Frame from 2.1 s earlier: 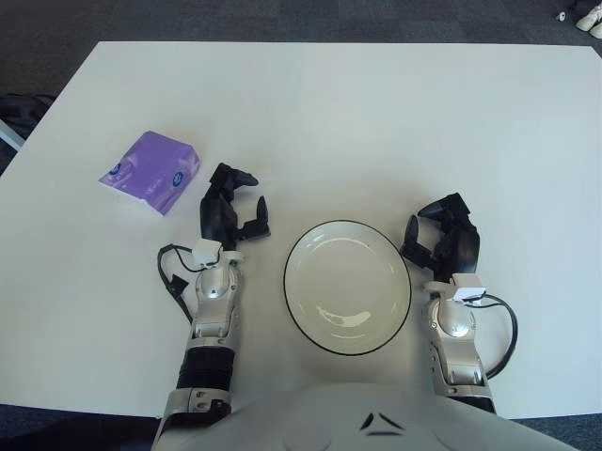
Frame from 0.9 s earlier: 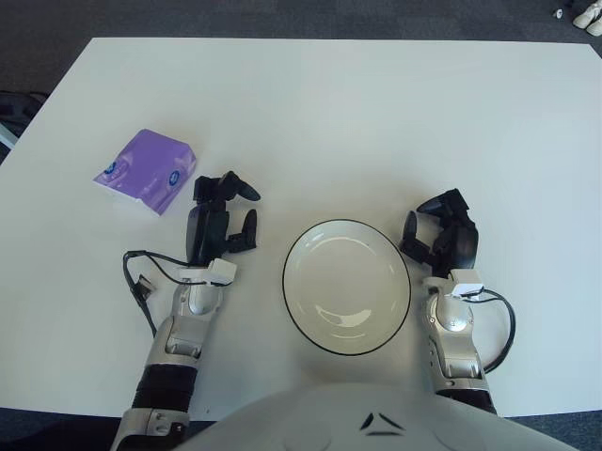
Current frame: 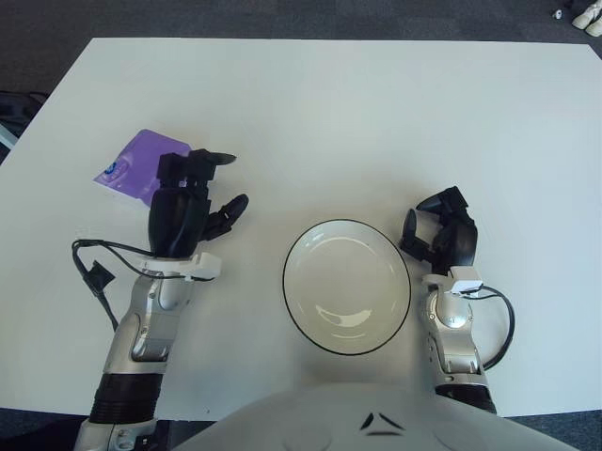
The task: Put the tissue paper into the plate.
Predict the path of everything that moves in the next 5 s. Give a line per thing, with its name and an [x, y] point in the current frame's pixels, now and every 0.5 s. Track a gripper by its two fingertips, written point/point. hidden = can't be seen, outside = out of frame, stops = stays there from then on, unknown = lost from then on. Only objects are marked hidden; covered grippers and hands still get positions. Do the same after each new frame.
purple tissue pack: [148, 172] [148, 172] [148, 172] [148, 172] [148, 171] [148, 170] [143, 164] [139, 159] [136, 157] stops
left gripper: [246, 196]/[235, 158] [236, 191]/[202, 105] [225, 175]/[183, 80] [219, 169]/[174, 81] [216, 171]/[172, 97] [213, 173]/[170, 114] [204, 168]/[164, 119] [196, 161]/[161, 120] [190, 154]/[160, 118] [186, 152]/[161, 121] [182, 159]/[167, 130]

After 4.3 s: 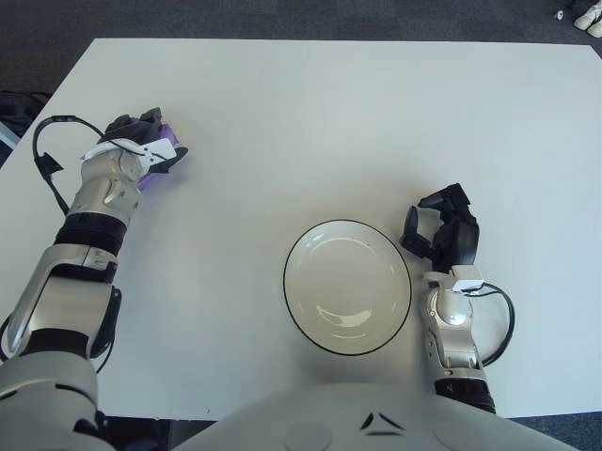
purple tissue pack: [134, 155] [134, 157] [133, 159] [132, 160] [132, 160] [137, 159] [159, 157] [200, 156] [222, 155] [237, 152] [244, 136]
left gripper: [187, 149]/[159, 117] [184, 156]/[165, 126] [180, 163]/[171, 135] [174, 166]/[175, 142] [173, 167]/[178, 144] [178, 164]/[179, 139] [192, 158]/[188, 133] [226, 163]/[222, 140] [244, 167]/[241, 144] [257, 167]/[253, 144] [254, 154]/[248, 131]

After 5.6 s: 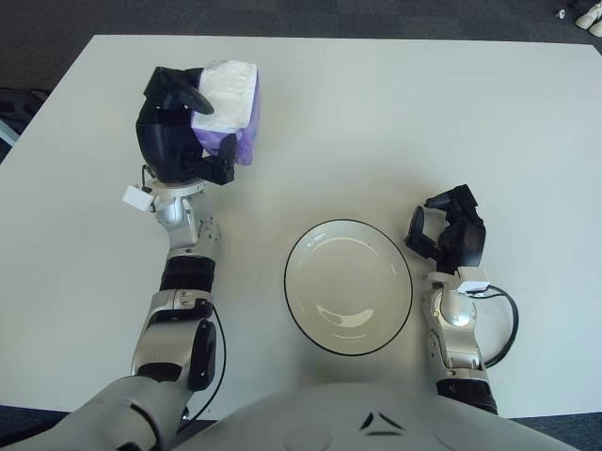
purple tissue pack: [225, 112] [227, 107] [224, 106] [223, 106] [245, 125] [302, 169] [345, 213] [349, 218] [367, 235] [372, 227] [360, 224]
left gripper: [233, 134]/[213, 112] [234, 133]/[212, 111] [231, 131]/[208, 110] [230, 131]/[207, 110] [247, 151]/[233, 135] [292, 200]/[301, 195] [320, 242]/[340, 251] [321, 248]/[341, 259] [335, 266]/[356, 283] [334, 251]/[354, 271] [321, 247]/[338, 268]

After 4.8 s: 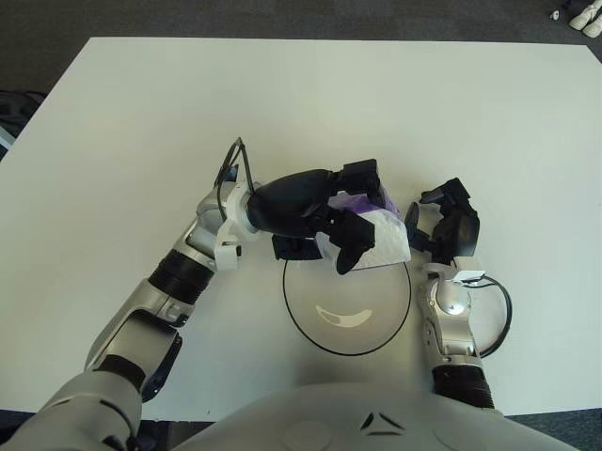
purple tissue pack: [363, 229] [356, 216] [340, 225] [327, 242] [335, 277] [343, 296] stops
left gripper: [325, 253]/[340, 273] [316, 238]/[335, 260] [308, 256]/[334, 256] [291, 264]/[346, 248] [282, 270]/[368, 236] [277, 272]/[380, 224] [276, 271]/[382, 215] [272, 255]/[370, 185] [256, 189]/[307, 121] [254, 137]/[274, 113] [243, 144]/[250, 132]

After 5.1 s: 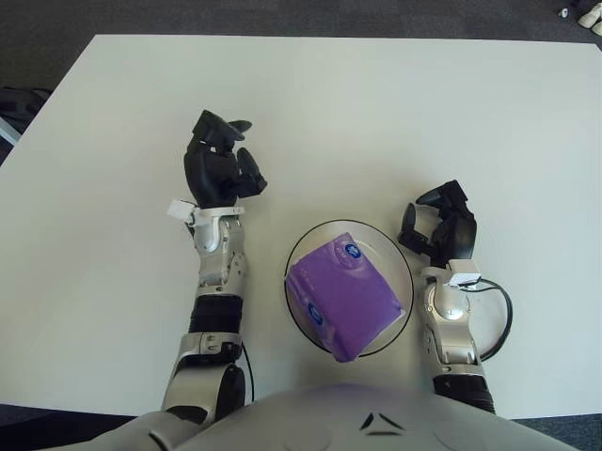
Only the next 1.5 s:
left gripper: [241, 148]/[245, 138] [246, 155]/[248, 147] [250, 173]/[252, 167] [253, 179]/[255, 172]

